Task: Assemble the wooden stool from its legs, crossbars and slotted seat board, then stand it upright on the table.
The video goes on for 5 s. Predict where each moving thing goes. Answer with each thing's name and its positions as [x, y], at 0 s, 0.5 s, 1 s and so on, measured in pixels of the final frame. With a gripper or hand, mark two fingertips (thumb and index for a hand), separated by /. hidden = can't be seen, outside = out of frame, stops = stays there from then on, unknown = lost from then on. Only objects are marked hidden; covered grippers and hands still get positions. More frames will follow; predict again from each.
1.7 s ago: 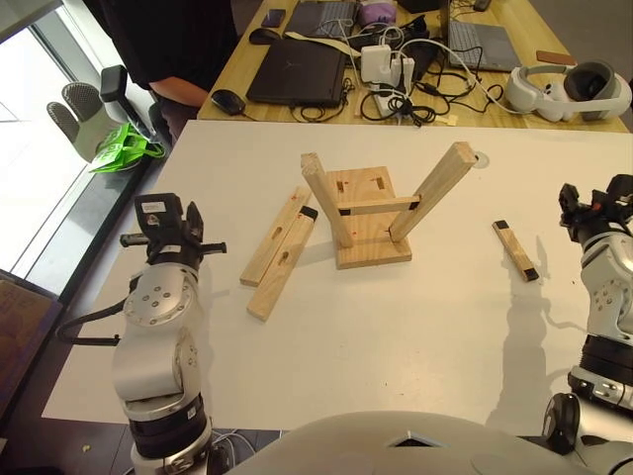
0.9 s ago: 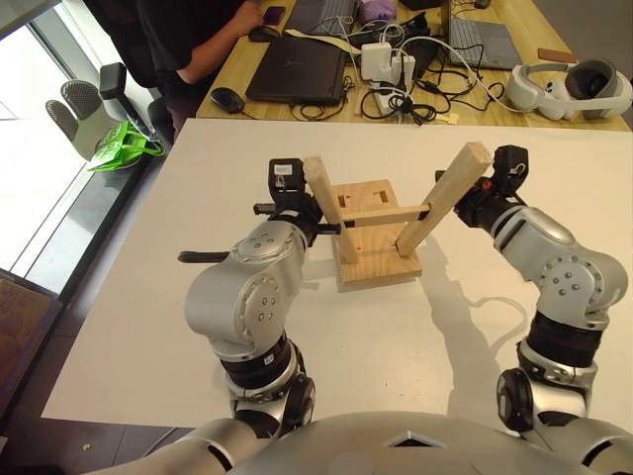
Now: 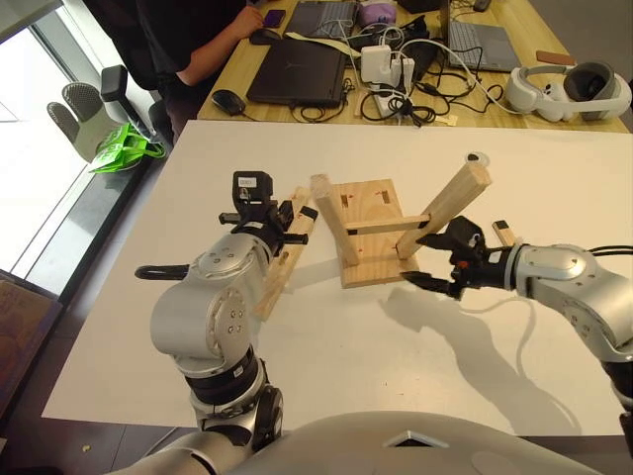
wooden stool seat with two legs attached: [388, 226] [391, 216] [420, 180] [425, 171] [447, 176] [476, 183] [498, 188] [498, 188] [497, 188] [497, 188] [417, 186]
short wooden crossbar with black ends: [515, 250] [515, 250] [515, 250] hidden hidden hidden hidden [566, 244] [566, 244] hidden [566, 244]
left gripper: [265, 199]/[289, 200] [263, 199]/[287, 199] [266, 194]/[289, 194] [269, 173]/[291, 173] [269, 170]/[292, 170] [270, 172]/[292, 172] [270, 173]/[292, 173] [272, 167]/[294, 167] [272, 164]/[295, 164] [280, 160]/[302, 161] [293, 155]/[315, 156]
right gripper: [400, 274]/[415, 240] [405, 294]/[415, 255] [452, 204]/[469, 172] [365, 221]/[384, 184] [384, 225]/[407, 195] [440, 216]/[468, 197] [472, 215]/[503, 205] [414, 249]/[434, 234] [430, 200]/[461, 169] [436, 198]/[471, 178] [356, 194]/[390, 182]
human hand on the right: [259, 12]/[268, 20] [257, 18]/[266, 26] [259, 10]/[268, 18] [256, 9]/[265, 17] [256, 9]/[265, 17] [258, 9]/[267, 17] [259, 9]/[268, 17] [259, 10]/[270, 18] [257, 8]/[266, 16] outside [220, 0]/[230, 5]

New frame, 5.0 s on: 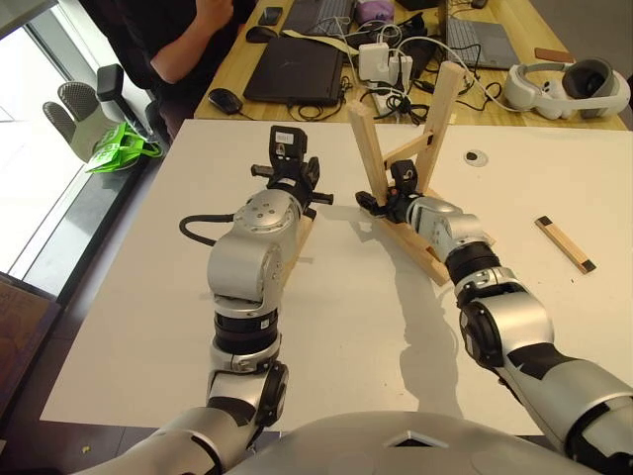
wooden stool seat with two legs attached: [417, 186] [418, 184] [419, 181] [417, 178] [410, 173] [403, 167] stops
short wooden crossbar with black ends: [566, 244] [566, 244] [566, 244] [566, 244] [566, 244] [566, 244] [566, 244] [539, 242] [523, 236] [506, 228] [489, 220]
left gripper: [293, 155]/[315, 156] [290, 155]/[312, 156] [287, 155]/[309, 156] [283, 157]/[306, 158] [280, 160]/[302, 161] [276, 164]/[298, 165] [281, 164]/[304, 165] [278, 163]/[302, 164] [279, 161]/[302, 162] [284, 159]/[307, 160] [289, 157]/[312, 159]
right gripper: [356, 194]/[390, 182] [390, 215]/[417, 192] [425, 237]/[444, 203] [453, 243]/[471, 204] [474, 226]/[500, 192] [495, 210]/[529, 180] [549, 250]/[587, 241] [524, 259]/[542, 254] [493, 219]/[501, 213] [491, 212]/[498, 206] [494, 214]/[501, 210]
human hand on the right: [220, 0]/[230, 5] [233, 8]/[239, 16] [245, 16]/[248, 27] [254, 18]/[255, 30] [256, 11]/[261, 22] [259, 3]/[266, 14] [232, 44]/[237, 51] outside outside outside outside

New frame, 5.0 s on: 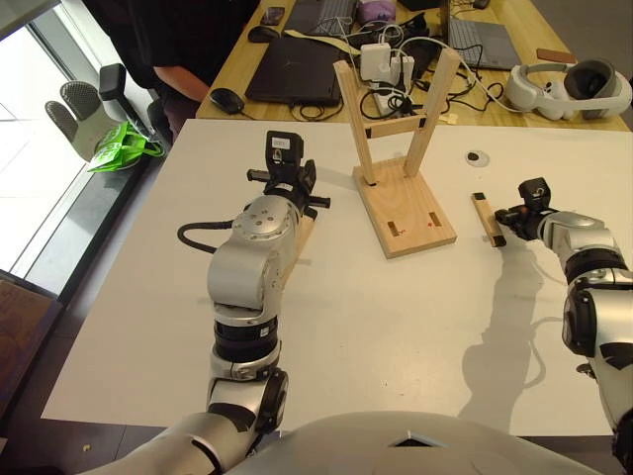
short wooden crossbar with black ends: [489, 220] [486, 219] [483, 219] [482, 218] [469, 151] [414, 112] [380, 124] [374, 138] [368, 153] [347, 169] [315, 186]
left gripper: [289, 157]/[312, 159] [294, 157]/[317, 159] [299, 157]/[321, 159] [301, 156]/[324, 157] [300, 175]/[320, 176] [323, 138]/[349, 132] [341, 108]/[369, 100] [345, 114]/[368, 109] [349, 121]/[367, 118] [333, 133]/[349, 134] [303, 148]/[319, 153]
right gripper: [494, 214]/[501, 210] [487, 222]/[500, 216] [480, 230]/[498, 221] [480, 233]/[498, 224] [468, 173]/[485, 165] [417, 149]/[438, 134] [387, 165]/[408, 145] [383, 175]/[402, 155] [379, 186]/[396, 164] [383, 189]/[401, 172] [394, 186]/[413, 178]

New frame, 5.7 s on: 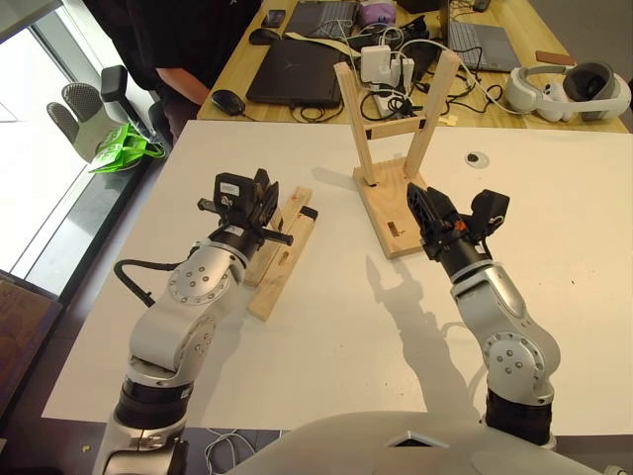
short wooden crossbar with black ends: [270, 210] [269, 213] [267, 217] [266, 221] [318, 219] [294, 183] [293, 231] [310, 228] [320, 230] [320, 235] [319, 240]
slotted wooden leg with red mark: [276, 237] [276, 239] [277, 241] [277, 243] [328, 246] [305, 207] [298, 256] [316, 251] [326, 249] [324, 252] [321, 257]
slotted wooden leg with black tip: [283, 263] [285, 264] [287, 265] [289, 265] [331, 277] [331, 277] [331, 277] [334, 279] [339, 281] stops
left gripper: [262, 169]/[277, 181] [258, 176]/[274, 188] [255, 184]/[271, 195] [251, 191]/[268, 202] [309, 189]/[324, 200] [286, 148]/[302, 161] [289, 199]/[301, 213] [305, 194]/[317, 207] [318, 196]/[329, 208] [319, 202]/[329, 214] [318, 209]/[328, 220]
right gripper: [409, 183]/[429, 187] [408, 185]/[428, 189] [408, 188]/[427, 192] [407, 190]/[425, 194] [405, 189]/[423, 193] [403, 189]/[421, 193] [402, 185]/[420, 189] [386, 166]/[406, 166] [354, 195]/[371, 185] [336, 226]/[349, 210] [332, 234]/[342, 216]

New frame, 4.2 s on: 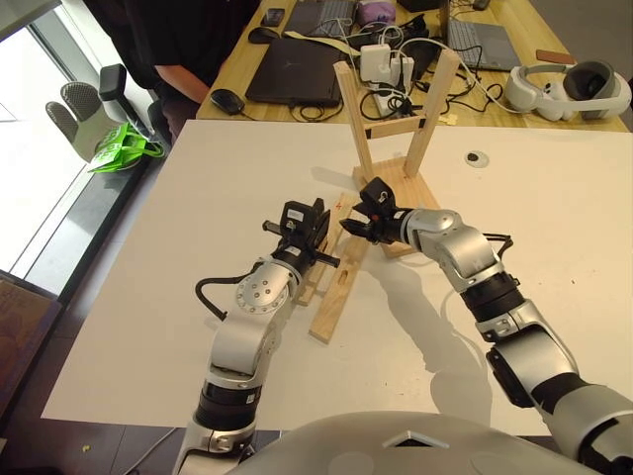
short wooden crossbar with black ends: [320, 232] [319, 237] [318, 242] [316, 248] [315, 250] [315, 251] [315, 251] [318, 245] [323, 237] stops
slotted wooden leg with red mark: [325, 249] [322, 254] [319, 259] [316, 266] [313, 271] [312, 273] [312, 273] [317, 267] [324, 258] stops
left gripper: [319, 198]/[329, 210] [318, 205]/[328, 216] [317, 212]/[327, 223] [315, 219]/[324, 229] [312, 209]/[327, 216] [315, 117]/[344, 124] [308, 137]/[336, 141] [294, 166]/[319, 168] [252, 0]/[283, 0] [314, 221]/[331, 225] [313, 117]/[336, 121]
right gripper: [339, 222]/[353, 207] [335, 230]/[346, 213] [330, 238]/[339, 218] [326, 242]/[334, 222] [327, 243]/[335, 222] [327, 243]/[336, 223] [328, 243]/[337, 223] [373, 162]/[384, 152] [462, 61]/[474, 64] [469, 96]/[478, 99] [463, 93]/[471, 96]
human hand on the left: outside outside outside outside outside outside outside outside outside [217, 14]/[218, 28] [290, 5]/[297, 9]

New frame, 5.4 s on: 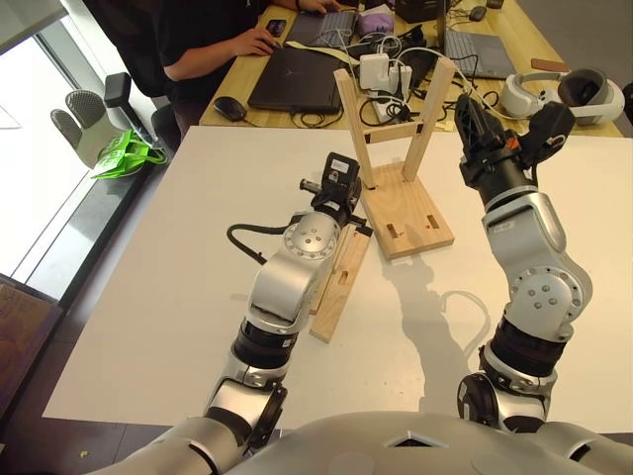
wooden stool seat with two legs attached: [402, 166] [401, 165] [401, 164] [401, 164] [401, 164] [401, 164] [401, 164] [401, 162] [404, 155] stops
short wooden crossbar with black ends: hidden [336, 282] [337, 284] [338, 286] [338, 286] [338, 286] [340, 286] [343, 253] [344, 174] [374, 180] [382, 211]
slotted wooden leg with red mark: [324, 258] [360, 268] [376, 273] [377, 273] [377, 273] [377, 273] [377, 271] [379, 235] [382, 150] [402, 143] [407, 163]
slotted wooden leg with black tip: [341, 281] [387, 293] [412, 298] [418, 299] [418, 299] [419, 298] [425, 294] [436, 289] [447, 286] stops
left gripper: [344, 173]/[360, 178] [319, 210]/[329, 215] [293, 206]/[301, 210] [277, 167]/[286, 171] [296, 135]/[306, 138] [314, 131]/[324, 134] [324, 138]/[334, 140] [320, 137]/[330, 140] [300, 134]/[310, 136] [275, 118]/[285, 120] [282, 115]/[293, 118]
right gripper: [461, 94]/[469, 97] [451, 97]/[459, 99] [436, 179]/[449, 171] [414, 305]/[435, 283] [393, 327]/[417, 304] [404, 337]/[427, 315] [391, 325]/[414, 308] [402, 273]/[423, 261] [415, 184]/[439, 173] [459, 167]/[485, 147] [469, 170]/[496, 146]

